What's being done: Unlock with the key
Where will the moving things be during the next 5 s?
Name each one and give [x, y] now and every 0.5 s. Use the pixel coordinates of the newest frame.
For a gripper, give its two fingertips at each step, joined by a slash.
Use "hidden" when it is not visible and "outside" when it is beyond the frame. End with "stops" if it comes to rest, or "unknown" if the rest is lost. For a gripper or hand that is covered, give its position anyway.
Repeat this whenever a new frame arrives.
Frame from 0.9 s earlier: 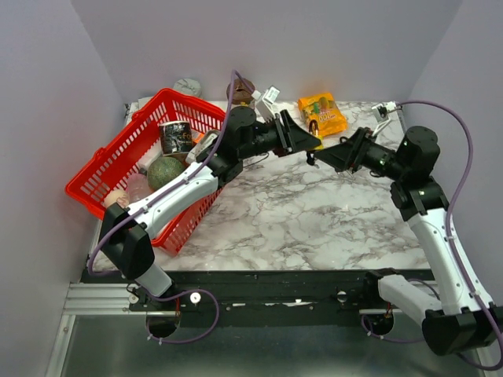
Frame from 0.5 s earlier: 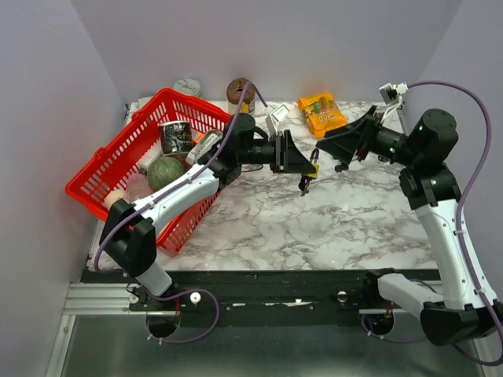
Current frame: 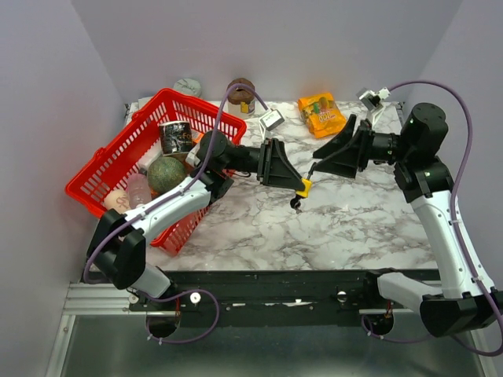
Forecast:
yellow padlock with key: [305, 185] [302, 186] [299, 185] [299, 172] [289, 175] [291, 184] [297, 196] [298, 200] stops
robot's left gripper: [308, 184]/[306, 185] [306, 186]/[303, 187] [302, 185]/[300, 187] [298, 170]/[305, 172] [279, 179]/[291, 181] [281, 190]/[293, 191] [293, 198]/[304, 196] [290, 203]/[303, 202] [287, 197]/[310, 197] [277, 153]/[302, 158] [223, 143]/[246, 140]
robot's right gripper: [315, 166]/[313, 155] [313, 177]/[308, 168] [308, 173]/[307, 171] [306, 154]/[306, 154] [307, 163]/[307, 163] [322, 157]/[330, 158] [331, 165]/[348, 168] [328, 177]/[347, 180] [327, 187]/[347, 191] [312, 191]/[330, 196] [289, 197]/[307, 198]

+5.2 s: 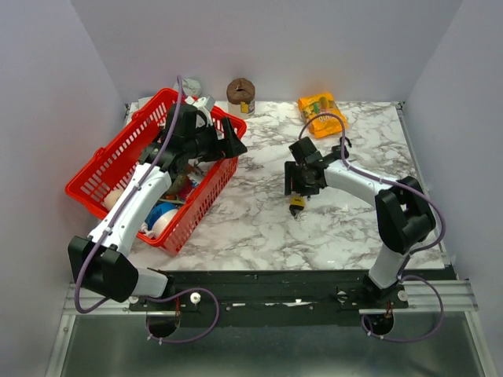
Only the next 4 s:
yellow padlock with key: [299, 201] [299, 201] [301, 202] [338, 199] [350, 199] stops
robot's left gripper: [223, 152]/[245, 148] [222, 151]/[244, 148] [220, 153]/[242, 149] [214, 151]/[236, 149] [212, 154]/[234, 151] [210, 156]/[233, 154] [207, 158]/[230, 157] [175, 155]/[200, 149] [160, 153]/[188, 149]
robot's right gripper: [287, 193]/[303, 194] [291, 199]/[307, 199] [295, 201]/[306, 200] [335, 198]/[347, 196] [347, 202]/[358, 200] [342, 200]/[360, 196] [341, 190]/[364, 188] [357, 141]/[383, 144] [360, 158]/[387, 159]

